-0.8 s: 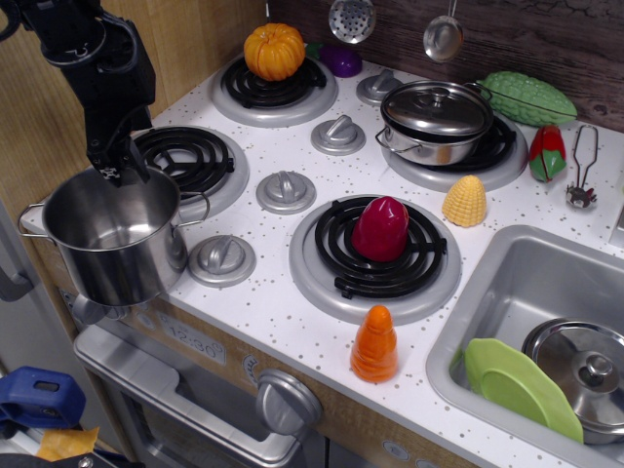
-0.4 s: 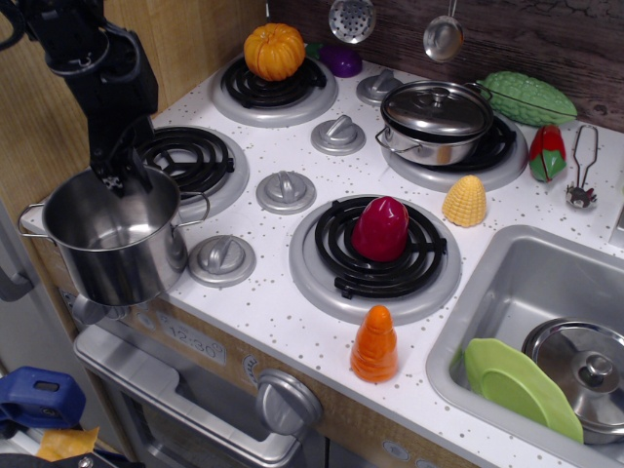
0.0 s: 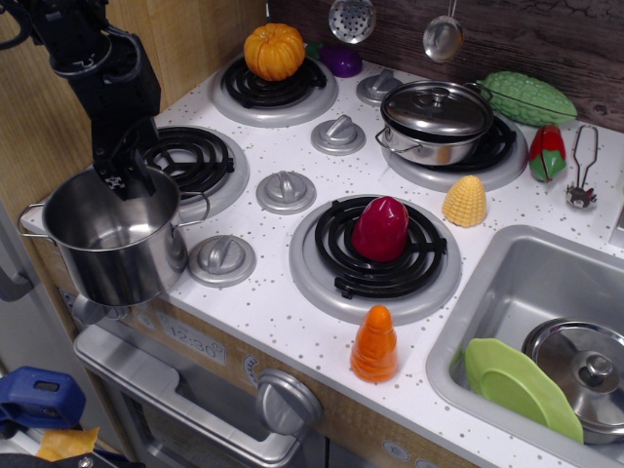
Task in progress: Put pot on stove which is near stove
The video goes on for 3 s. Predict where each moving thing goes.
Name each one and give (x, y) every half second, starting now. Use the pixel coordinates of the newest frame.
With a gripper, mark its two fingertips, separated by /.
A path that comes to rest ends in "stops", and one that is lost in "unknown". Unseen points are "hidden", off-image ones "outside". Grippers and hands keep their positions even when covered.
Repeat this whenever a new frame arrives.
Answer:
tall open steel pot: (116, 235) (117, 234) (118, 232) (125, 219) (134, 187) (143, 152) (148, 131)
black robot gripper: (119, 193)/(147, 187) (119, 195)/(142, 184) (111, 192)/(128, 181) (110, 183)/(122, 171) (116, 152)/(126, 140) (123, 116)/(131, 104) (127, 95)/(134, 83)

